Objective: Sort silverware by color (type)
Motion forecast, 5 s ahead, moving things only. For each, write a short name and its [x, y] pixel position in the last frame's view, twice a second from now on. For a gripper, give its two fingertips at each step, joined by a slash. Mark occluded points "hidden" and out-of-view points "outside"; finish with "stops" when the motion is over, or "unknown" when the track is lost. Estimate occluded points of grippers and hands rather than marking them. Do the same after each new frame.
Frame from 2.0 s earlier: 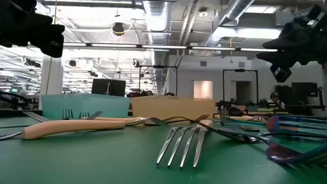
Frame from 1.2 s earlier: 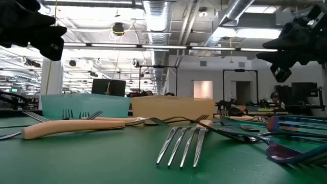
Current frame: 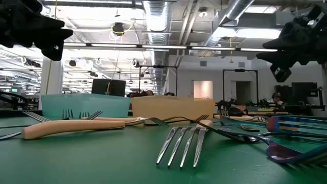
robot's left gripper: [71, 29]/[64, 21] [76, 29]/[72, 22] [79, 32]/[75, 25] [79, 33]/[76, 26] [78, 15]/[75, 7] [86, 3]/outside [91, 7]/[89, 0] [98, 28]/[99, 25] [101, 28]/[103, 24] [105, 38]/[108, 31] [101, 50]/[106, 45]
robot's right gripper: [263, 48]/[258, 57] [262, 46]/[257, 54] [256, 52]/[253, 59] [256, 52]/[253, 60] [251, 49]/[250, 55] [248, 38]/[249, 48] [241, 64]/[245, 67] [242, 83]/[247, 83] [244, 87]/[249, 86] [244, 86]/[248, 86] [248, 102]/[253, 101]

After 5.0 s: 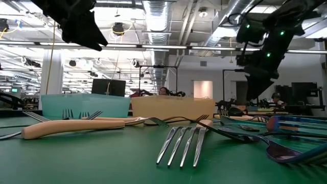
robot's right gripper: [248, 102]/[253, 101] [259, 119]/[264, 117] [264, 124]/[268, 123] [265, 123]/[266, 123] [256, 108]/[257, 108] [262, 110]/[264, 109] [271, 117]/[275, 115] [271, 117]/[277, 116] [274, 125]/[279, 123] [277, 127]/[281, 125] [274, 124]/[276, 124]

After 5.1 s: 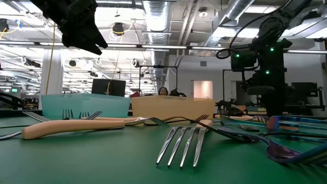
wooden-handled fork: [283, 118] [265, 108] [253, 96] [238, 55] hidden hidden hidden hidden hidden hidden hidden
robot's right gripper: [271, 122]/[273, 122] [254, 108]/[256, 107] [241, 95]/[243, 95] [233, 54]/[232, 57] outside outside outside outside outside outside outside

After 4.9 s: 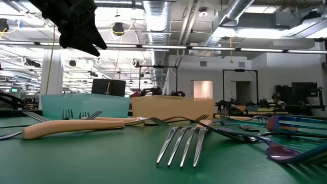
robot's right gripper: outside outside outside outside outside outside [265, 77]/[271, 81] [247, 79]/[239, 80] [250, 101]/[242, 99] [255, 121]/[247, 118] [251, 125]/[246, 123]

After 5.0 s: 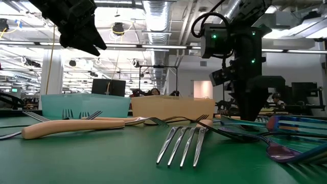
slim silver fork: [239, 121] [239, 121] [248, 122] [236, 93] [213, 70] [177, 60] [143, 63] [109, 65] [107, 83] [108, 95] [109, 97]
robot's left gripper: [99, 54]/[105, 49] [99, 54]/[105, 49] [99, 54]/[105, 49] [99, 54]/[105, 49] [99, 54]/[105, 49] [99, 54]/[105, 49] [96, 57]/[101, 52] [90, 62]/[94, 58] stops
robot's right gripper: [251, 125]/[246, 123] [250, 124]/[250, 124] [260, 122]/[259, 121] [244, 90]/[243, 90] [220, 77]/[220, 77] [169, 47]/[170, 47] [131, 52]/[132, 53] [107, 71]/[108, 71] [104, 88]/[105, 88] [110, 95]/[111, 95] [111, 96]/[112, 96]

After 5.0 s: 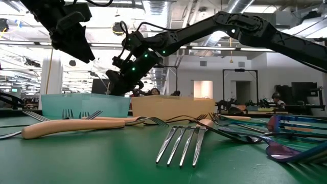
robot's left gripper: [89, 62]/[94, 59] [89, 62]/[93, 59] [89, 62]/[93, 59] [89, 62]/[93, 59] [89, 62]/[93, 59] [88, 65]/[91, 64] [93, 79]/[83, 80] [83, 97]/[65, 103] [77, 112]/[56, 121] [74, 119]/[61, 124] [75, 118]/[75, 118]
robot's right gripper: [111, 96]/[112, 96] [110, 99]/[111, 99] [108, 98]/[109, 98] [108, 98]/[110, 98] [110, 85]/[112, 85] [148, 59]/[149, 59] [178, 14]/[177, 15] [182, 11]/[181, 12] stops

